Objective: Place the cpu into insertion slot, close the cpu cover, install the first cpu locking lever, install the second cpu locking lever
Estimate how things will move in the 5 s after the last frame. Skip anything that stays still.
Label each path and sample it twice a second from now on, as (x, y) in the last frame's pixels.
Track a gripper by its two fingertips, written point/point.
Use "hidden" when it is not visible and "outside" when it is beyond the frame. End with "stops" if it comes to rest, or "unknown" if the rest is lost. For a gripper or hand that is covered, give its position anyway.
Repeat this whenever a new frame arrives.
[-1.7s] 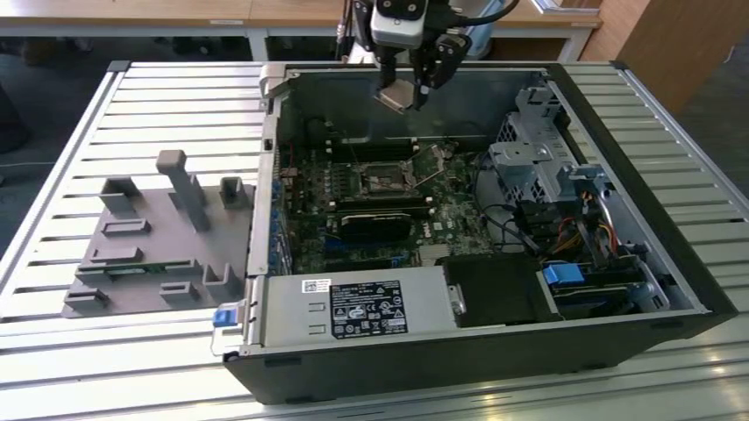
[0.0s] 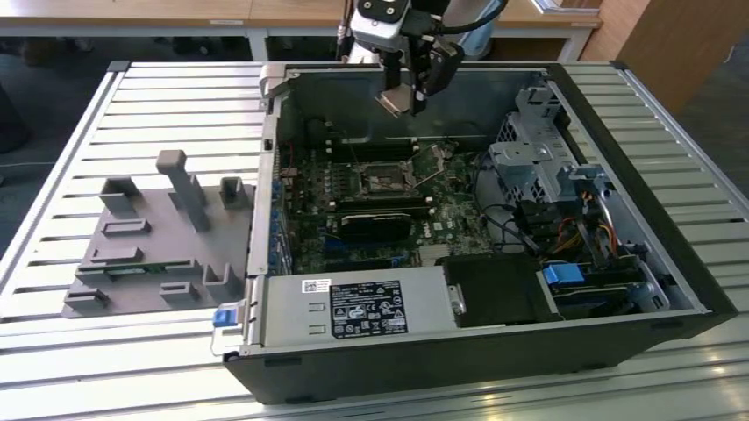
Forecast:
silver square CPU: (398, 99) (397, 101) (397, 103) (397, 104) (396, 106) (396, 108) (395, 110) (394, 111) (393, 115) (392, 119) (392, 124)
gripper: (413, 123)/(391, 103) (412, 125)/(392, 104) (411, 127)/(393, 105) (410, 129)/(394, 107) (408, 131)/(395, 108) (406, 133)/(395, 110) (404, 135)/(395, 112) (401, 138)/(395, 115) (399, 140)/(393, 116) (399, 144)/(393, 121) (398, 149)/(392, 126)

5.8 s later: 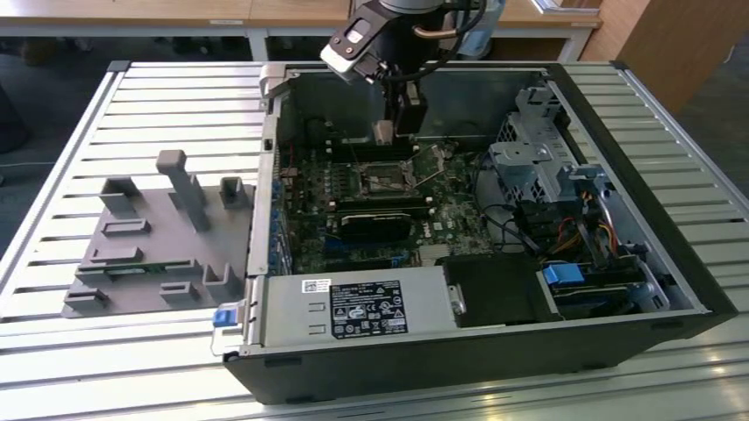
silver square CPU: (391, 132) (391, 136) (391, 140) (391, 143) (391, 147) (390, 149) (390, 152) (390, 153) stops
gripper: (397, 156)/(391, 133) (397, 160)/(390, 137) (398, 163)/(391, 141) (397, 166)/(391, 144) (396, 170)/(391, 148) (396, 173)/(391, 151) (395, 175)/(390, 153) stops

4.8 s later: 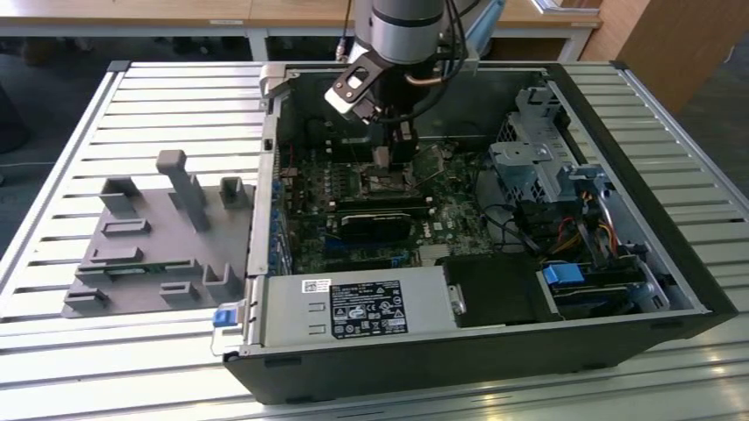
silver square CPU: (389, 157) (388, 159) (388, 162) (387, 165) (387, 167) stops
gripper: (393, 179)/(389, 158) (393, 182)/(388, 161) (392, 185)/(388, 164) (392, 187)/(387, 166) (391, 188)/(387, 166) (391, 190)/(387, 169) stops

